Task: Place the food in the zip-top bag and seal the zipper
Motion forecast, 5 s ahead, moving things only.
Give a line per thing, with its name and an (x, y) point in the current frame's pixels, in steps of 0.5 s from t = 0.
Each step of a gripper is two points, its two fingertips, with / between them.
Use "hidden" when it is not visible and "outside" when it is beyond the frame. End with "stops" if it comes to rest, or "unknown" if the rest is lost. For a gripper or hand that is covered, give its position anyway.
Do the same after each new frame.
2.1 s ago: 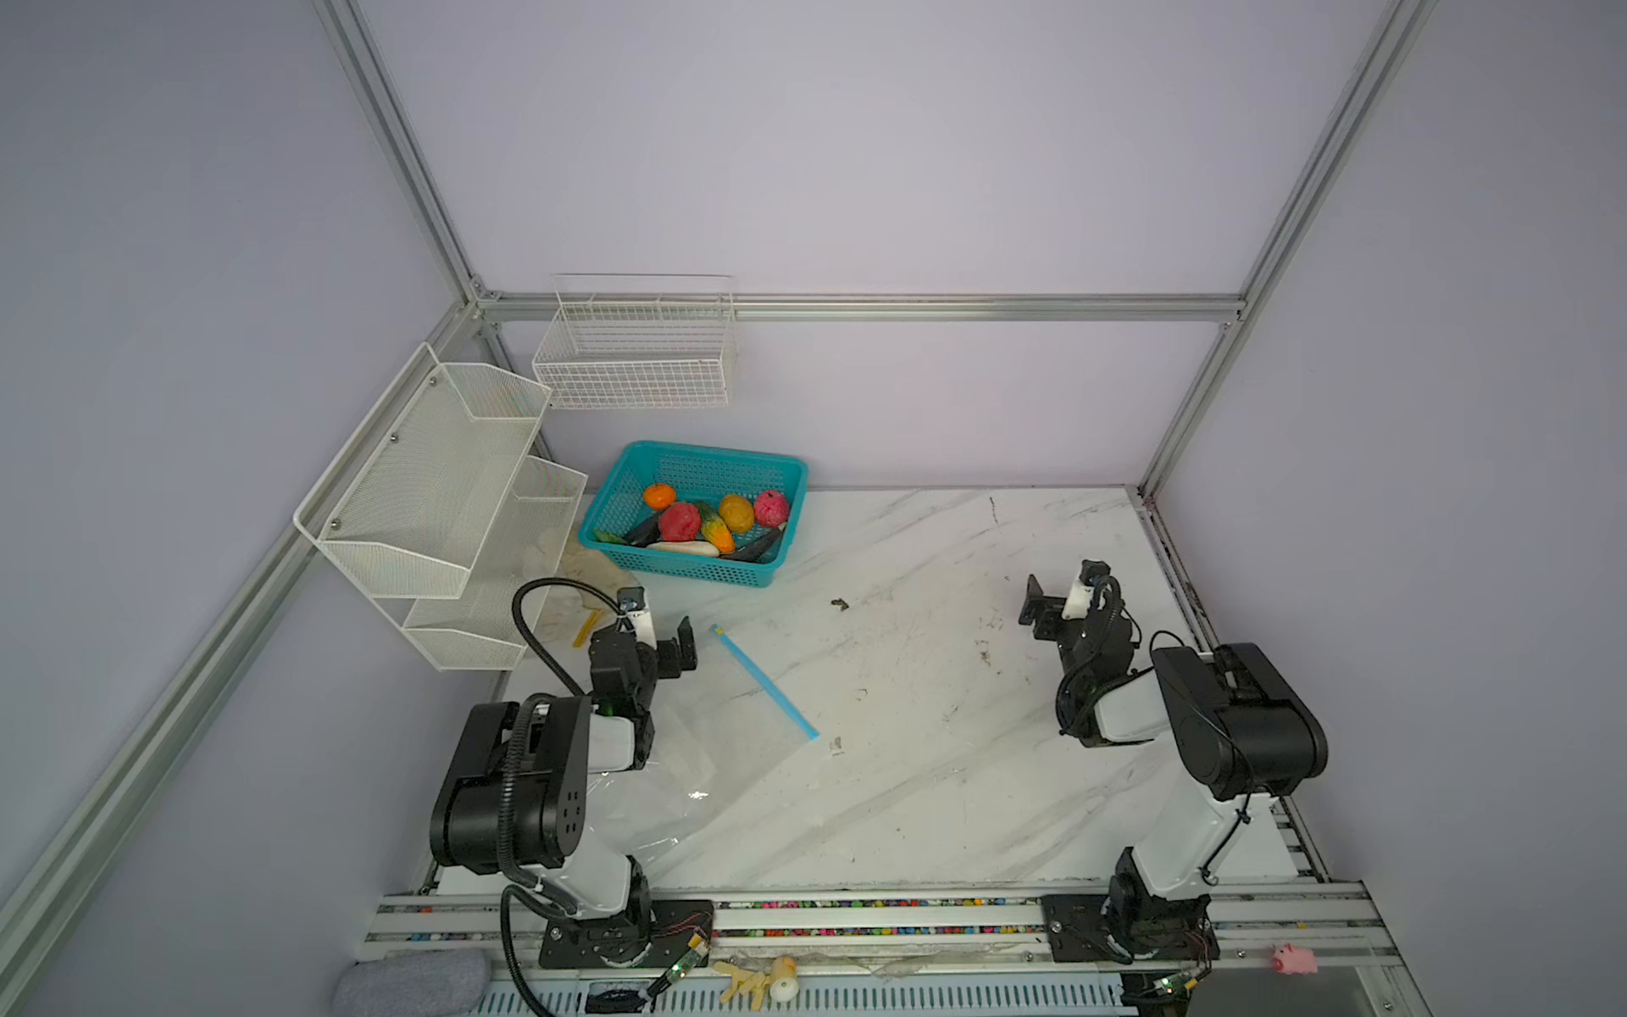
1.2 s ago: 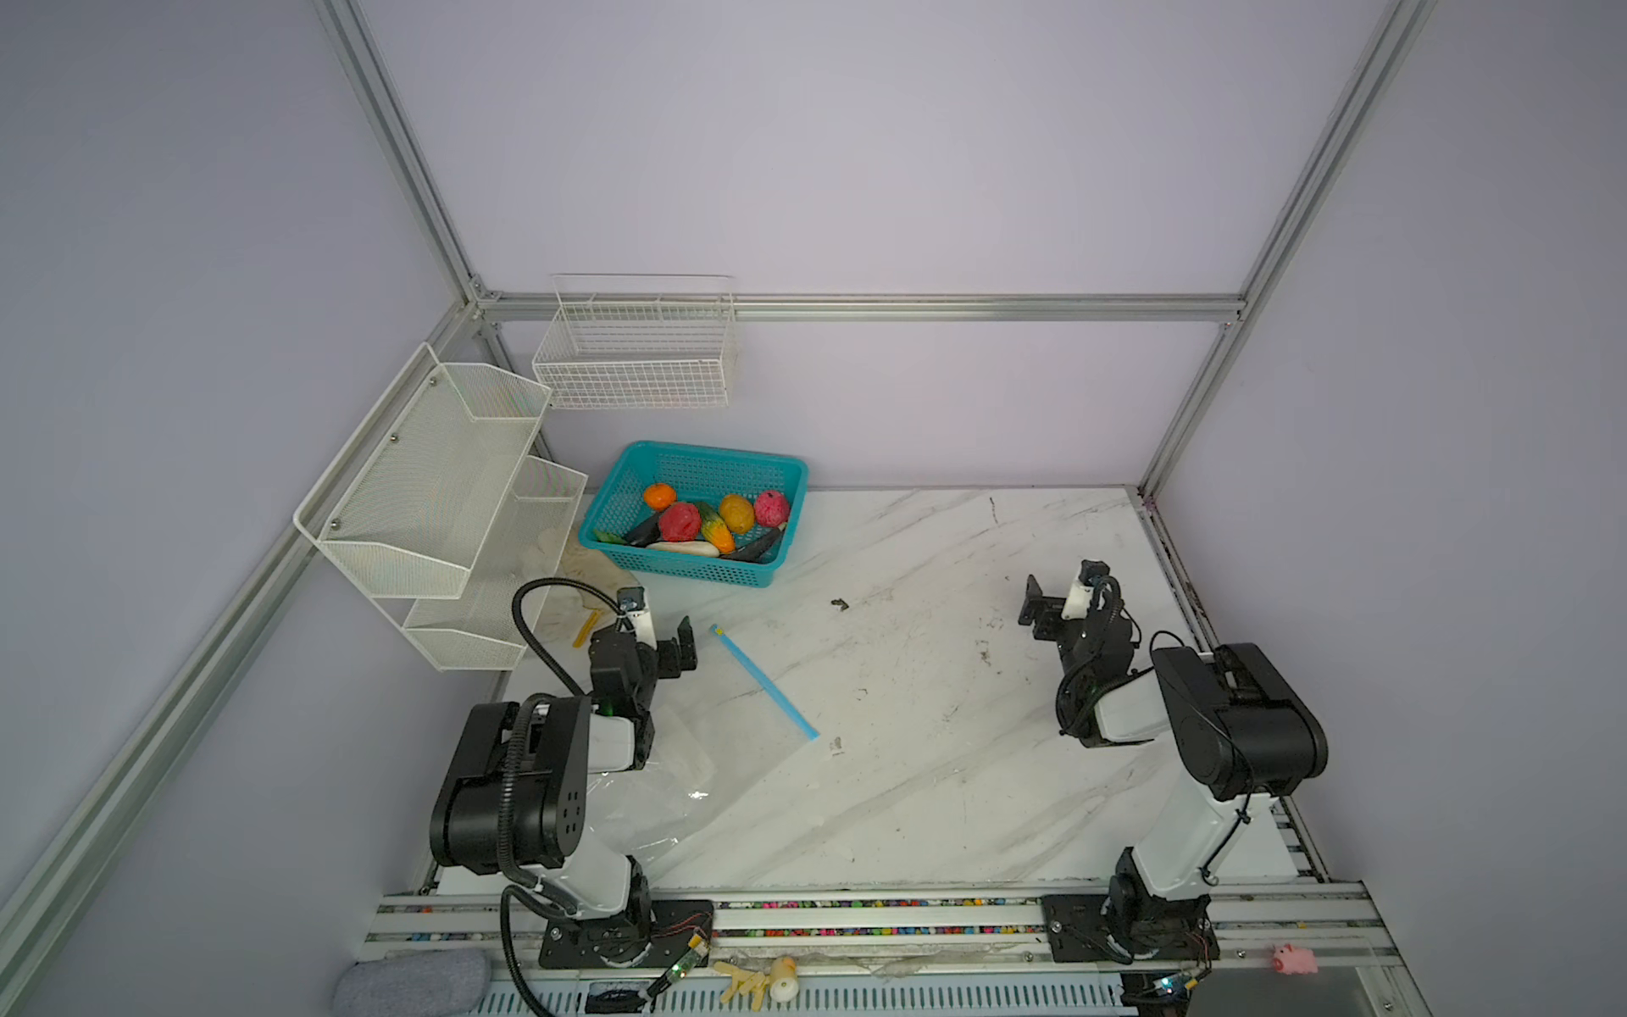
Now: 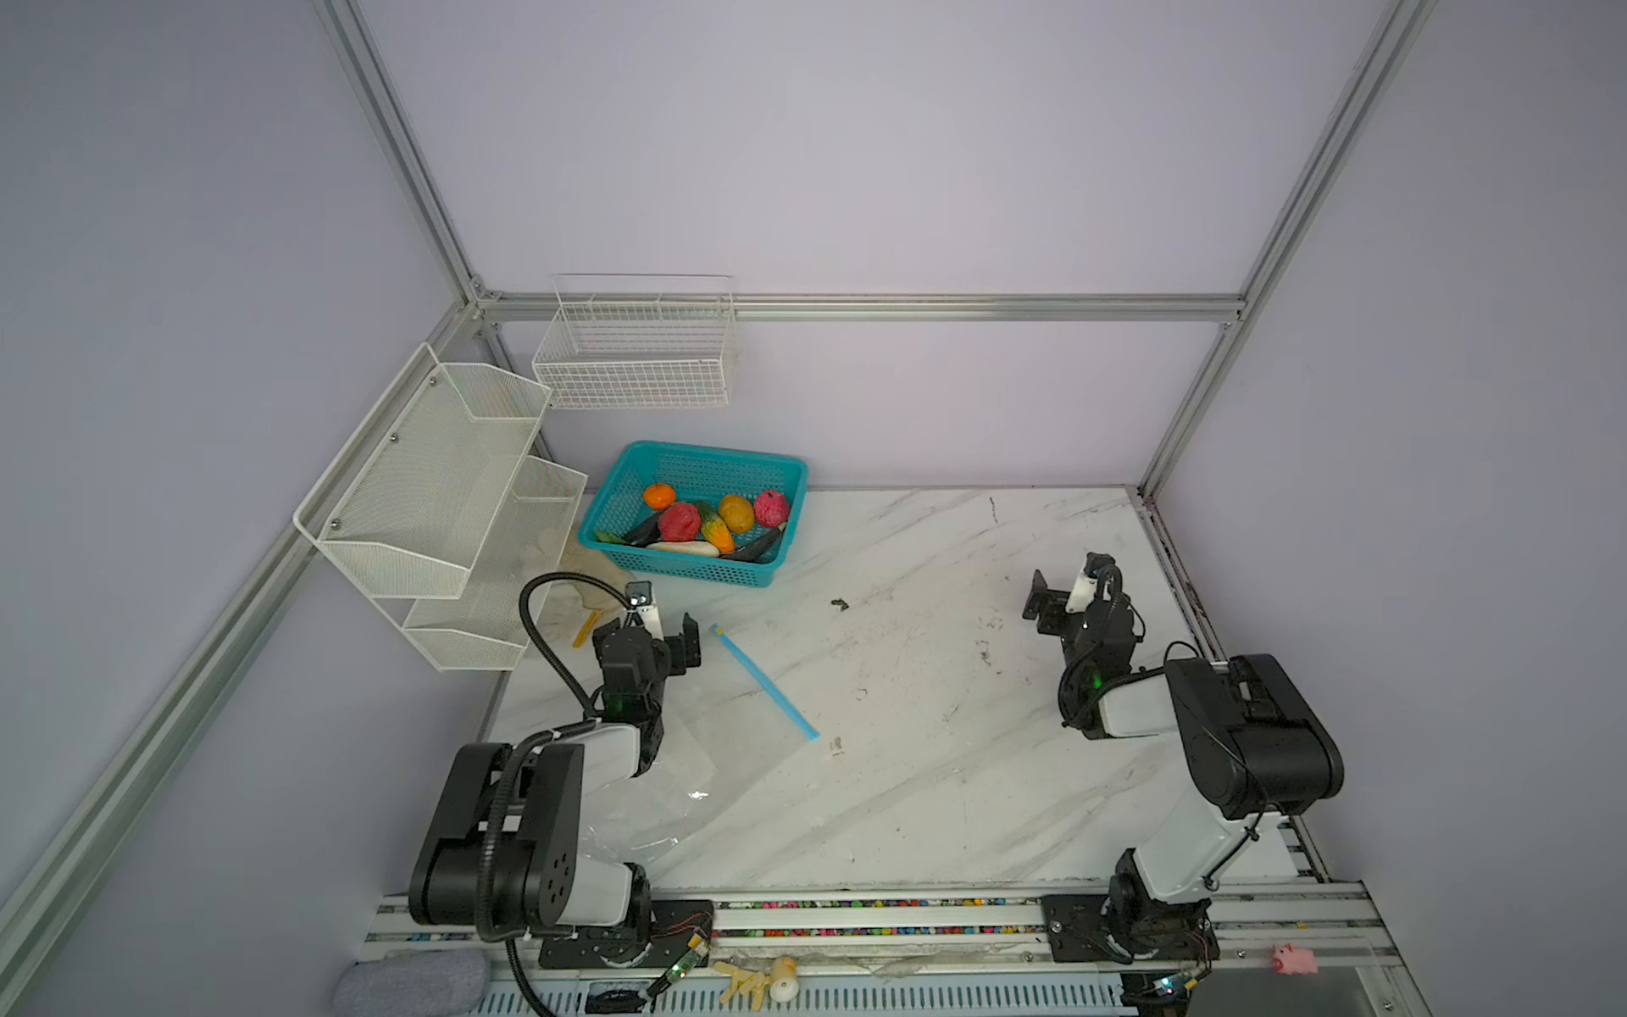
teal plastic basket: (694, 511) (694, 511) (694, 511) (695, 511) (699, 511) (703, 511) (720, 514) (741, 519) (761, 523) stops
yellow toy fruit: (735, 514) (735, 514) (735, 514) hidden hidden hidden hidden hidden (796, 519) stops
small toy orange: (658, 496) (658, 496) (658, 496) hidden hidden (666, 501) hidden hidden hidden (712, 514) (712, 514)
red toy fruit: (679, 521) (679, 521) hidden hidden hidden (686, 524) (702, 527) (721, 531) (741, 536) stops
pink toy dragon fruit: (770, 508) (770, 508) (770, 508) hidden hidden hidden hidden hidden (829, 511) stops
orange-green toy mango: (717, 534) (717, 534) (717, 534) (718, 534) (723, 535) (728, 536) (744, 539) (762, 541) (780, 544) stops
white toy radish: (684, 547) (684, 547) hidden (684, 547) hidden hidden hidden hidden (758, 559) stops
dark purple toy eggplant: (758, 544) (758, 544) (758, 544) (758, 544) (763, 543) (767, 542) (783, 543) (803, 545) (822, 546) stops
dark green toy vegetable: (638, 531) (638, 531) hidden hidden hidden (651, 536) (666, 540) (684, 544) (703, 548) stops
robot's left gripper: (623, 620)/(686, 617) (629, 591)/(694, 584) (672, 560)/(733, 551) (742, 529)/(796, 523) (778, 531)/(824, 522) (799, 527)/(840, 514) (848, 525)/(886, 511) (830, 505)/(875, 493) (733, 528)/(788, 512) (636, 543)/(690, 516) (658, 563)/(705, 536)
robot's right gripper: (1039, 573)/(1098, 580) (986, 532)/(1042, 541) (909, 554)/(959, 557) (884, 564)/(934, 565) (884, 567)/(934, 568) (885, 567)/(934, 568) (890, 570)/(940, 572) (886, 550)/(929, 561) (855, 520)/(884, 531) (851, 532)/(878, 543) (850, 532)/(877, 543)

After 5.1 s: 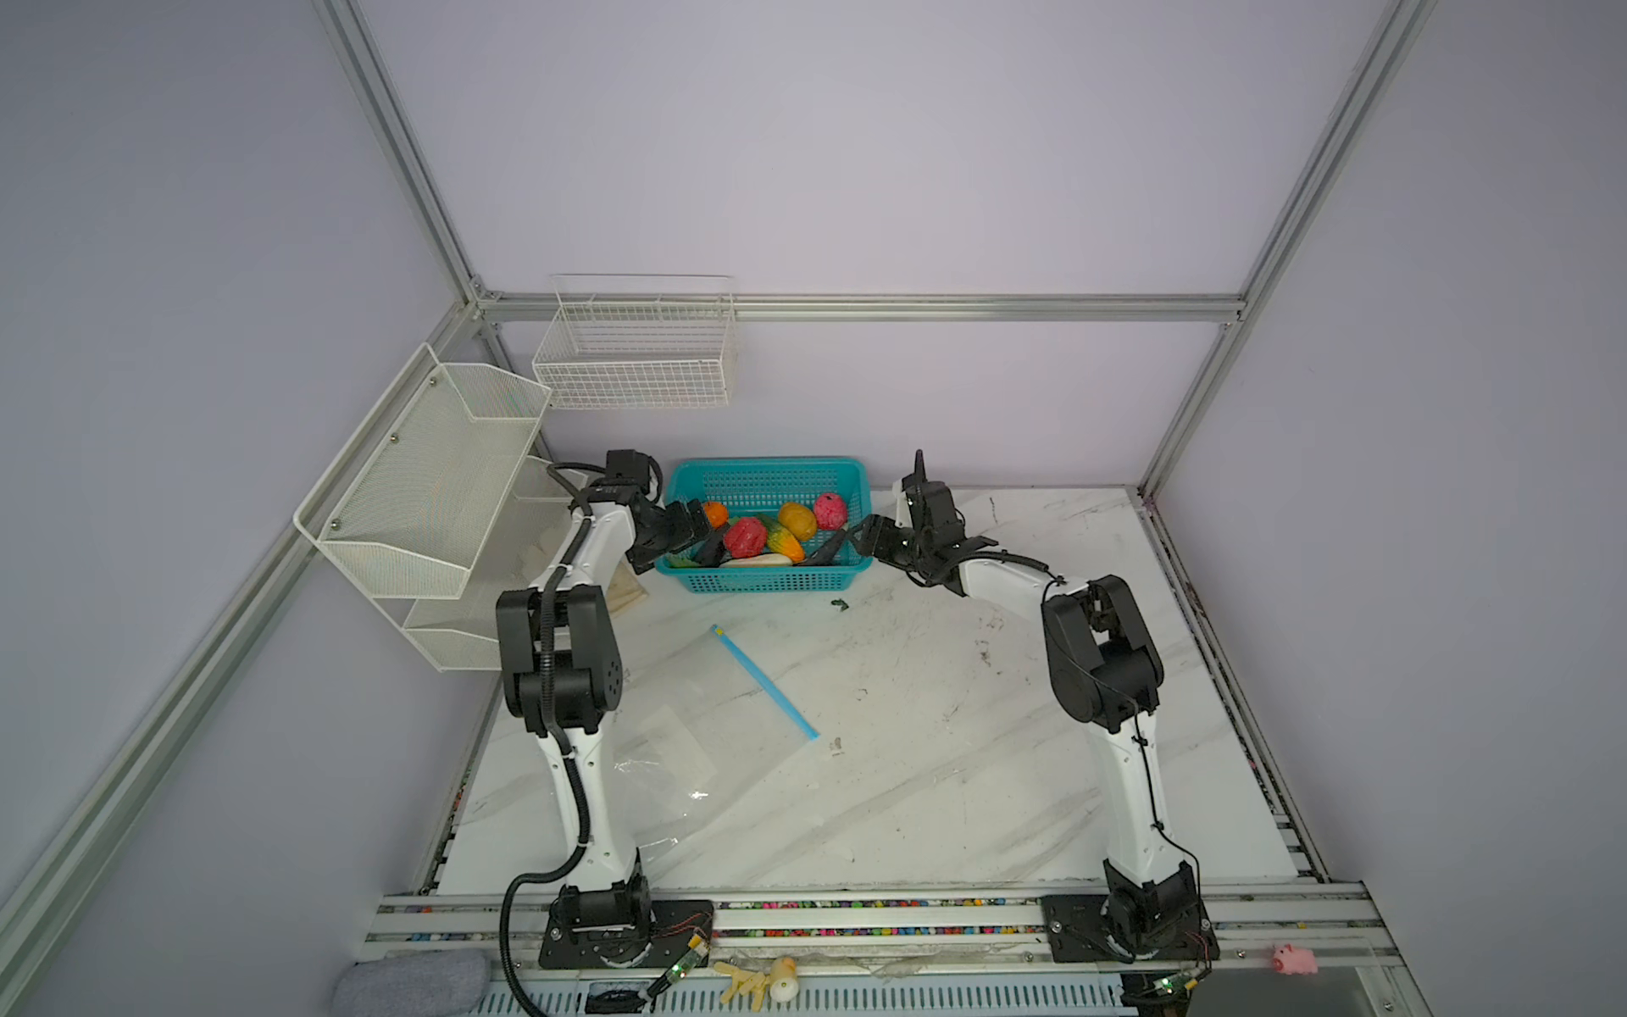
teal plastic basket: (765, 524) (803, 514) stops
yellow toy fruit: (796, 519) (829, 511) stops
small toy orange: (712, 514) (745, 506) stops
red toy fruit: (745, 536) (780, 526) stops
pink toy dragon fruit: (829, 511) (862, 498) stops
orange-green toy mango: (783, 544) (819, 534) stops
white toy radish: (758, 559) (793, 549) stops
dark purple toy eggplant: (826, 547) (862, 536) stops
dark green toy vegetable: (707, 549) (742, 539) stops
robot's left gripper: (667, 555)/(714, 529) (714, 551)/(760, 530) (702, 538)/(749, 516) (660, 586)/(715, 559) (686, 702)/(733, 672) (693, 720)/(737, 687) (693, 721)/(736, 686) (700, 717)/(740, 684) (703, 714)/(742, 681) (704, 718)/(744, 684) (706, 696)/(744, 663)
robot's right gripper: (850, 533)/(877, 543) (862, 535)/(890, 545) (870, 522)/(908, 533) (888, 545)/(934, 547) (770, 684)/(794, 669) (767, 696)/(788, 684) (778, 698)/(797, 689) (774, 705)/(787, 699) (773, 704)/(781, 701) (768, 703)/(770, 702) (763, 703)/(763, 703)

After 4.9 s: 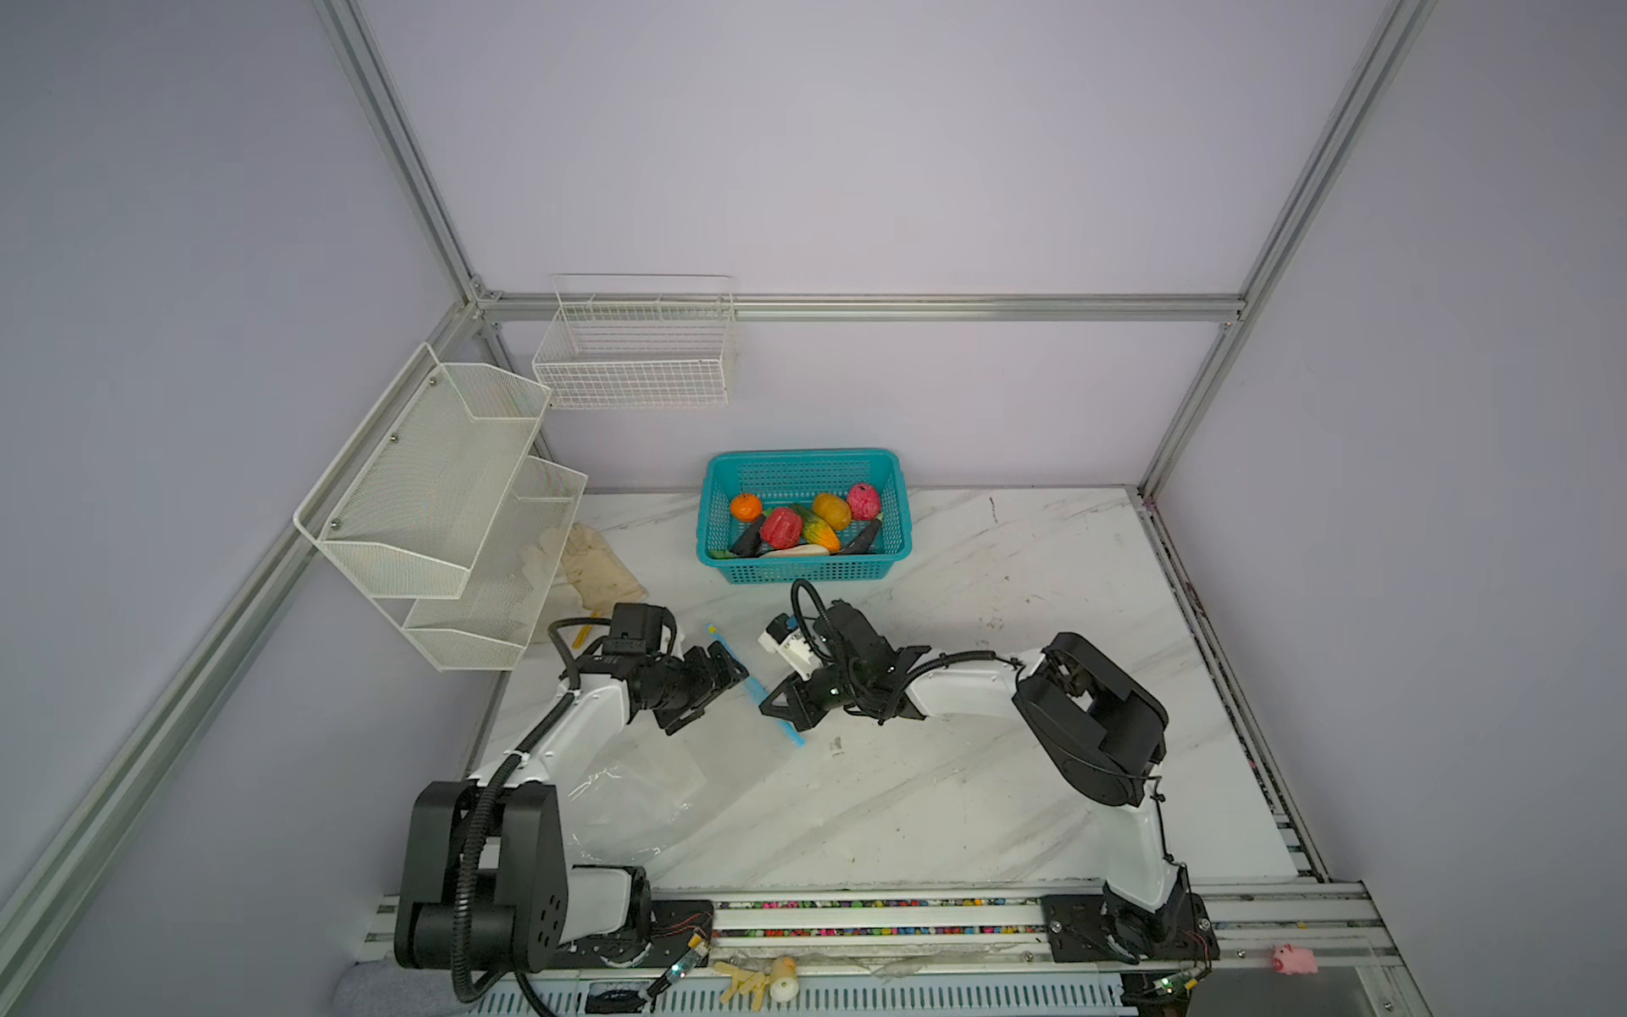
clear zip-top bag with blue zipper: (669, 747) (658, 728) (656, 721) (652, 720) (648, 719) (645, 717) (643, 716) (642, 714) (650, 710) (658, 706) (667, 706)
robot's left gripper: (706, 708)/(746, 673) (711, 688)/(739, 664) (725, 677)/(744, 663) (728, 676)/(746, 662) (731, 673)/(746, 662) (733, 670)/(739, 666) (733, 667)/(733, 666) (729, 656)/(730, 655) (730, 634)/(732, 634) (734, 629)/(735, 629) (745, 638)/(746, 638)
robot's right gripper: (763, 708)/(764, 707) (761, 689)/(761, 688) (760, 690)/(761, 689) (757, 692)/(758, 692) (753, 699)/(753, 698) (745, 698)/(746, 697) (741, 695)/(742, 694) (729, 689)/(754, 665) (756, 648)/(784, 637) (771, 642)/(798, 635) (771, 640)/(795, 642)

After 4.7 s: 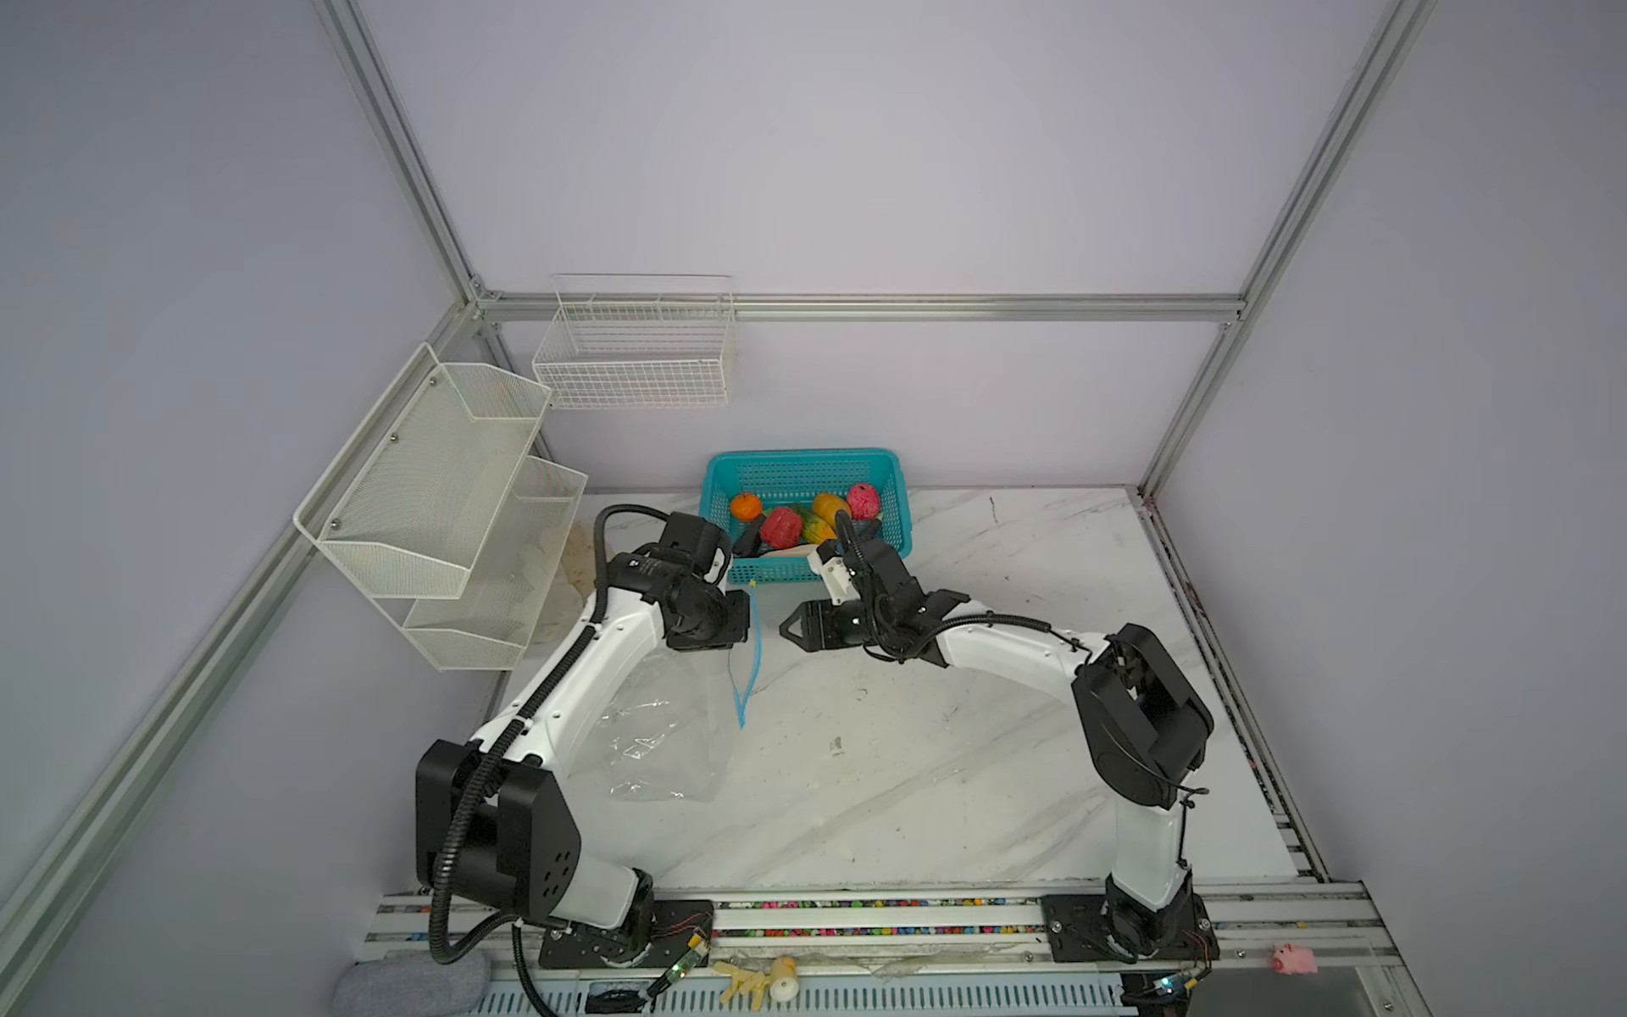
clear zip-top bag with blue zipper: (661, 704) (670, 707) (680, 711) (683, 700) (683, 685) (689, 689) stops
robot's right gripper: (781, 631)/(806, 629) (766, 641)/(789, 643) (754, 664)/(775, 666) (734, 663)/(754, 664) (757, 671)/(782, 674) (772, 660)/(797, 663) (792, 668)/(806, 669) (781, 664)/(788, 665) (793, 661)/(794, 661) (812, 657)/(814, 657) (798, 652)/(817, 650)

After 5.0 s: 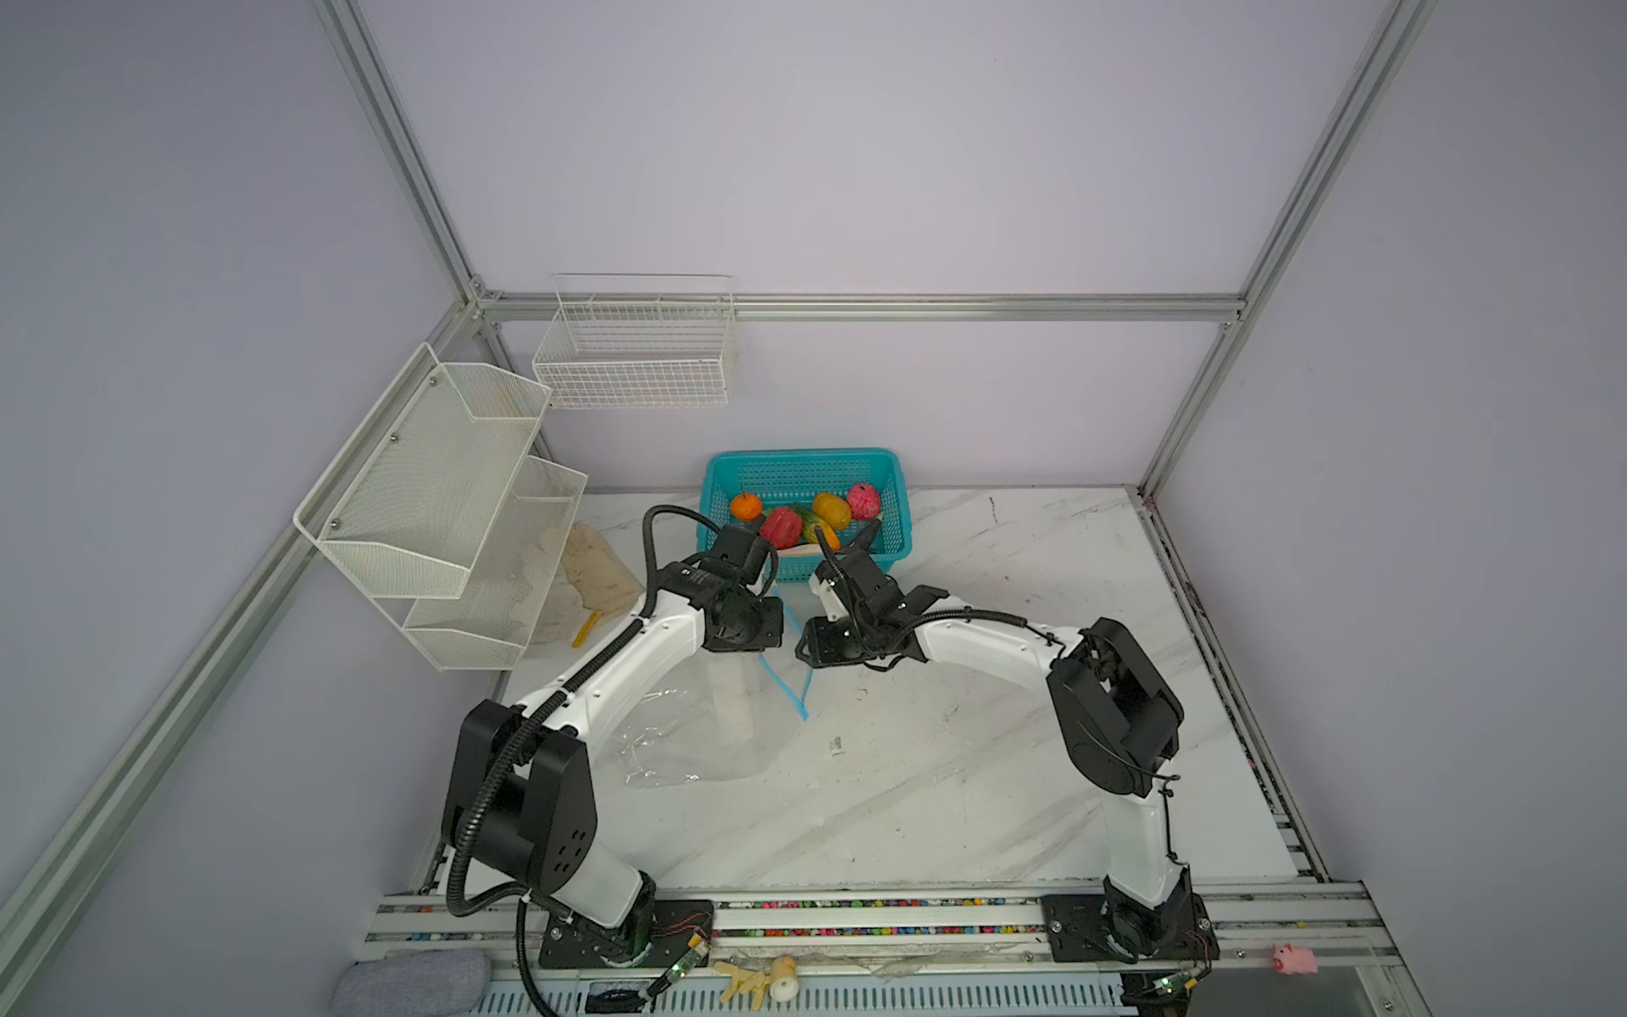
teal plastic basket: (803, 514) (803, 514) (803, 514) (803, 514) (804, 515) (813, 525) (843, 535) stops
yellow toy fruit: (829, 511) (829, 511) (829, 511) (829, 511) (830, 512) (841, 520) (875, 538) stops
small toy orange: (745, 506) (745, 506) (745, 506) (745, 506) (746, 507) (758, 516) (797, 511) stops
red toy fruit: (780, 526) (780, 526) (780, 526) (780, 526) (782, 528) (792, 538) (816, 542) stops
pink toy dragon fruit: (862, 501) (862, 501) (862, 501) hidden hidden hidden hidden (918, 549) (918, 549) (918, 549) hidden
orange-green toy mango: (819, 534) (819, 534) (819, 534) (819, 534) (821, 535) (831, 545) (852, 559) stops
white toy radish: (793, 549) (793, 549) (793, 549) (793, 549) (795, 551) (807, 561) (821, 569) stops
dark purple toy eggplant: (862, 536) (862, 536) (862, 536) (862, 536) (863, 539) (871, 553) (889, 580) stops
robot's right gripper: (798, 652)/(817, 650) (826, 570)/(851, 568) (844, 520)/(871, 518) (838, 514)/(864, 504) (838, 526)/(864, 516) (859, 550)/(883, 540) (868, 581)/(893, 572) (864, 528)/(891, 519) (870, 545)/(896, 536) stops

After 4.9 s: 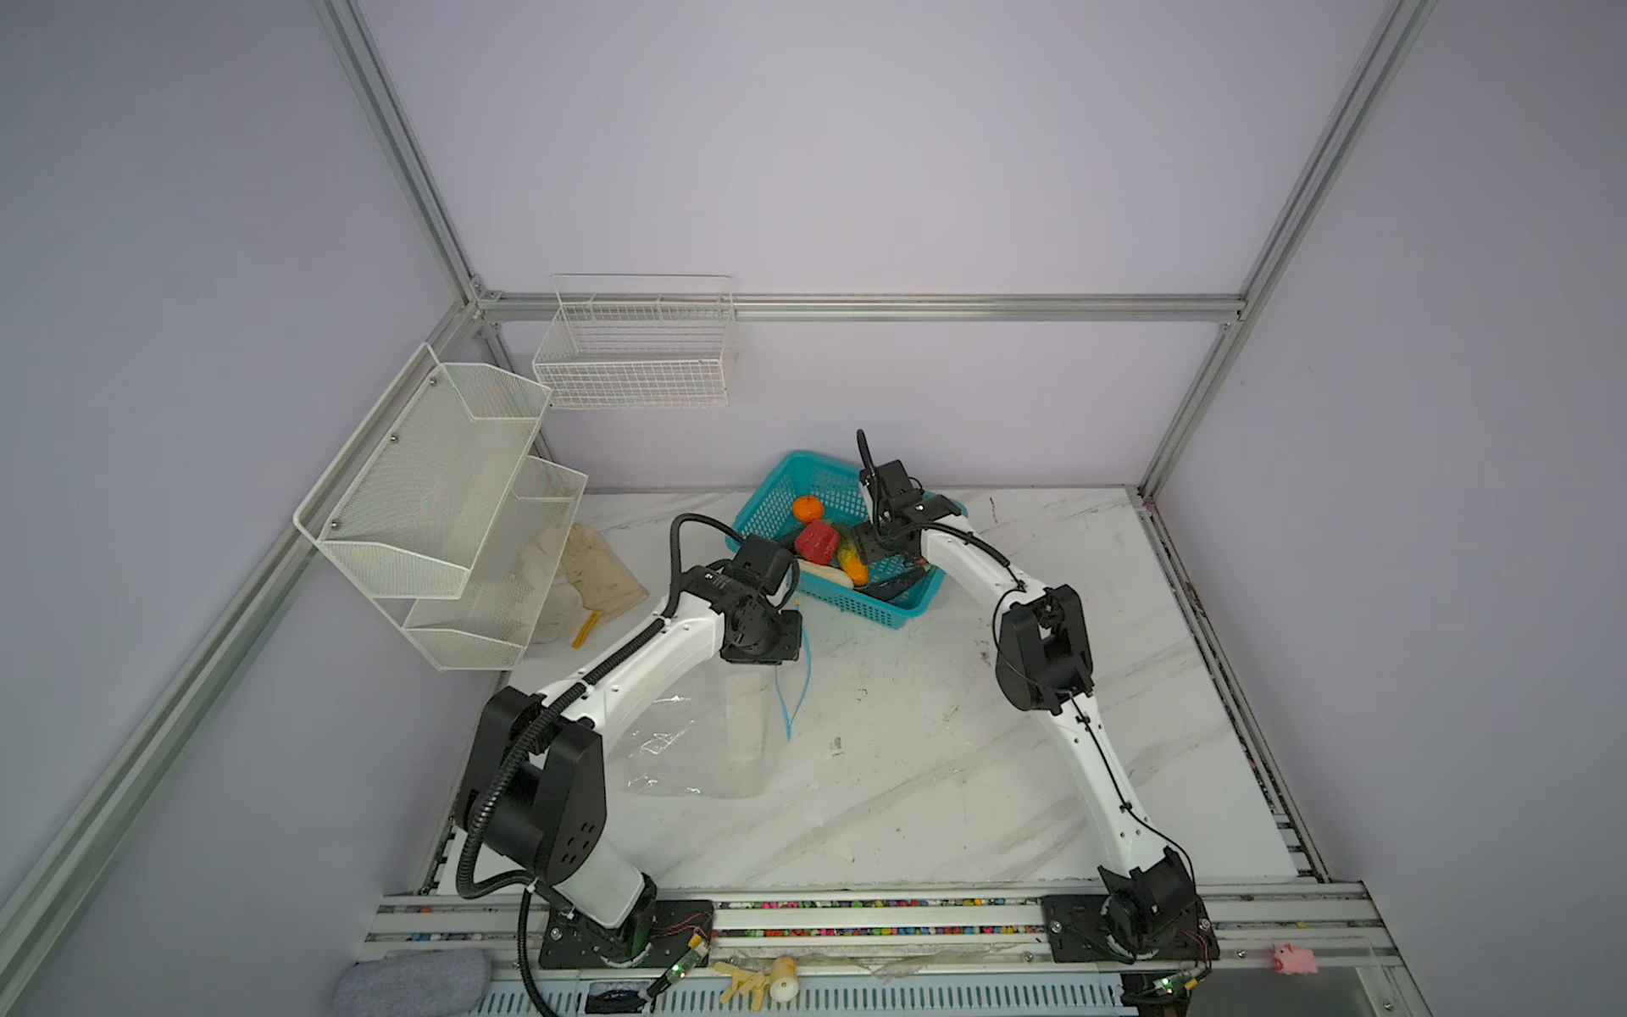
yellow toy fruit: (877, 542) (873, 541) (870, 540) (868, 538) (875, 530) (881, 523) (886, 526) (861, 575) (832, 620) (822, 637) (819, 647)
robot's right gripper: (863, 544)/(897, 532) (858, 540)/(896, 527) (853, 536)/(891, 523) (848, 538)/(883, 529) (854, 539)/(882, 532) (867, 519)/(897, 513) (877, 523)/(907, 520) (856, 577)/(878, 583) (804, 617)/(825, 625) (800, 627)/(820, 636) (802, 642)/(821, 648)

